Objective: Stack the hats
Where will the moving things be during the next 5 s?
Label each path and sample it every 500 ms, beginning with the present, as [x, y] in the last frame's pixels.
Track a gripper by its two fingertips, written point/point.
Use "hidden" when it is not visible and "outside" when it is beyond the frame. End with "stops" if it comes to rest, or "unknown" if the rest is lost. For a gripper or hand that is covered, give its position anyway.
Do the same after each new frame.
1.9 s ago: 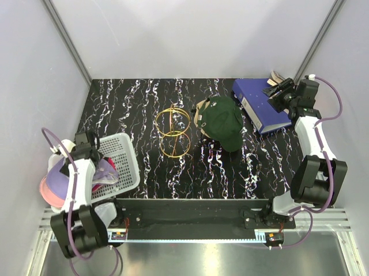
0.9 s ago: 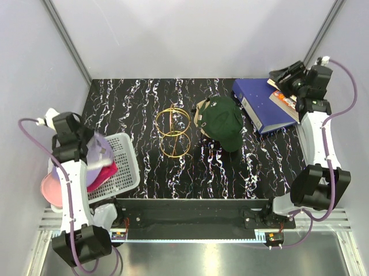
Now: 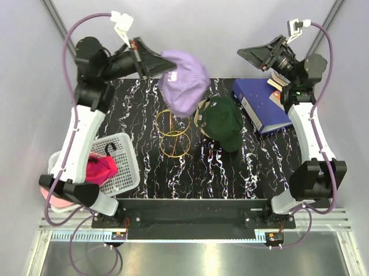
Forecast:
purple cap: [184, 82] [210, 91] [204, 87] [198, 83] [194, 84] [190, 87] [185, 99] [180, 110] [182, 114] [183, 123] [184, 128]
robot's left gripper: [177, 63]/[177, 63] [205, 66]/[205, 67] [202, 60]/[201, 60] [199, 57]/[199, 57] [190, 55]/[190, 55] [184, 54]/[184, 54] [163, 87]/[163, 87] [155, 98]/[156, 98] [141, 100]/[150, 93] [163, 106]/[174, 103] [163, 106]/[175, 103]
robot's right gripper: [238, 51]/[239, 51] [233, 69]/[226, 74] [221, 78]/[213, 83] [215, 80]/[208, 86] [217, 78]/[213, 81] [216, 75]/[216, 75] [211, 86]/[211, 86] [203, 100]/[203, 100] [205, 105]/[205, 105] [204, 115]/[204, 115] [206, 112]/[211, 120]

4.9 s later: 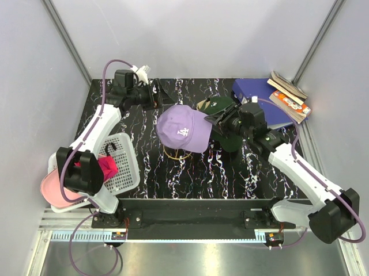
purple cap: [184, 128] [183, 127] [182, 127] [182, 127] [182, 127] [181, 127] [179, 128] [178, 129] [177, 129] stops
robot's left gripper: [162, 106]/[174, 102] [168, 108]/[181, 105] [166, 100]/[180, 97] [155, 106]/[172, 104] [153, 130]/[166, 128] [160, 122]/[164, 121] [161, 121]/[162, 121] [162, 113]/[162, 113] [171, 118]/[171, 118] [168, 121]/[168, 121] [166, 119]/[167, 119]
robot's right gripper: [206, 118]/[210, 125] [210, 111]/[216, 117] [195, 116]/[203, 118] [186, 123]/[195, 123] [185, 125]/[194, 126] [185, 127]/[195, 127] [185, 127]/[195, 127] [184, 116]/[195, 117] [183, 110]/[195, 110] [179, 114]/[190, 115] [179, 114]/[190, 116]

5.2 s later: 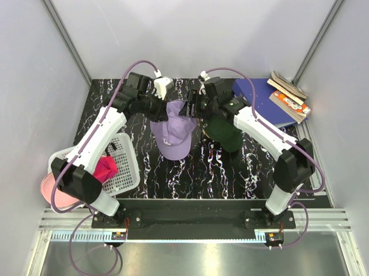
magenta cap: [89, 173] [89, 173] [89, 173] [89, 173] [90, 173] [91, 171] [97, 155] [119, 97] [153, 75] [170, 67] [170, 70]
robot's left gripper: [166, 118]/[167, 119] [157, 110]/[173, 118] [128, 103]/[149, 106] [91, 160]/[111, 149] [103, 161]/[115, 155] [108, 158]/[109, 158] [100, 136]/[100, 136] [100, 76]/[100, 76] [149, 45]/[149, 45] [167, 30]/[167, 30] [170, 30]/[170, 30]
robot's right gripper: [180, 114]/[192, 116] [178, 114]/[190, 115] [179, 106]/[191, 107] [217, 75]/[230, 79] [223, 79]/[235, 84] [225, 79]/[237, 84] [225, 75]/[237, 80] [191, 88]/[200, 84] [173, 115]/[183, 102] [186, 108]/[201, 97] [190, 96]/[208, 85]

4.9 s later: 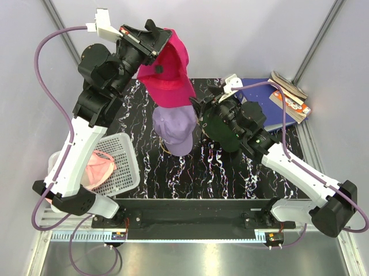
magenta cap: [168, 71] [175, 69] [184, 68] [176, 81] [176, 86] [172, 90] [171, 91] [175, 91] [172, 92] stops
robot's left gripper: [170, 30]/[170, 30] [172, 29]/[172, 29] [162, 51]/[163, 51] [163, 72]/[163, 72] [160, 88]/[162, 85] [151, 96]/[157, 85] [166, 102]/[172, 91] [173, 97]/[173, 97] [170, 98]/[170, 98] [162, 98]/[162, 98] [161, 95]/[161, 95]
robot's right gripper: [190, 97]/[207, 86] [190, 94]/[196, 90] [206, 87]/[206, 87] [202, 90]/[202, 90] [199, 96]/[199, 96] [194, 99]/[194, 99] [193, 101]/[193, 101] [190, 109]/[195, 99] [194, 114]/[209, 95] [188, 109]/[207, 92] [185, 131]/[199, 112]

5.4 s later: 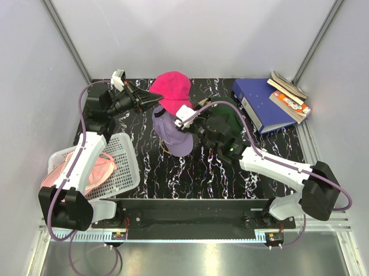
magenta cap: [172, 93] [171, 97] [168, 96] [168, 99] [172, 113] [176, 120] [177, 123] [175, 125] stops
robot's left gripper: [162, 96]/[162, 96] [156, 102]/[158, 94] [140, 97]/[149, 86] [137, 97]/[146, 85] [135, 98]/[144, 86] [132, 98]/[142, 86] [127, 98]/[137, 86] [119, 104]/[129, 91] [117, 105]/[127, 92] [89, 129]/[107, 117] [54, 177]/[72, 159]
robot's right gripper: [183, 115]/[192, 104] [192, 108]/[192, 108] [192, 97]/[192, 97] [184, 106]/[184, 106] [188, 117]/[188, 117] [191, 128]/[191, 128] [193, 135]/[193, 135] [192, 141]/[193, 137] [186, 152]/[189, 132] [178, 130]/[193, 110] [193, 99]/[213, 88]

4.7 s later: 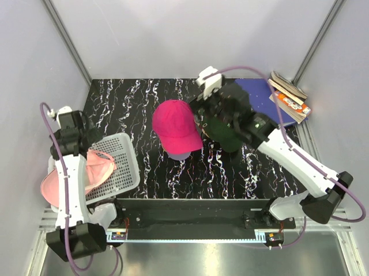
light pink cap: [78, 177] [78, 177] [78, 177] [79, 177] [79, 177] [82, 176] [89, 163] [106, 133] [128, 79] [163, 59] [177, 47]
robot's left gripper: [72, 150]/[93, 138] [48, 180]/[64, 161] [33, 187]/[47, 166] [44, 171]/[62, 155] [56, 166]/[71, 158] [63, 163]/[64, 163] [73, 147]/[73, 147] [84, 122]/[84, 122] [107, 62]/[107, 62] [146, 35]/[146, 35] [156, 24]/[156, 24]
robot's right gripper: [190, 106]/[209, 92] [191, 101]/[210, 89] [191, 101]/[210, 89] [193, 102]/[212, 89] [195, 101]/[214, 89] [198, 102]/[218, 90] [200, 102]/[220, 90] [197, 97]/[217, 84] [184, 93]/[202, 82] [174, 89]/[189, 83] [173, 79]/[189, 72]

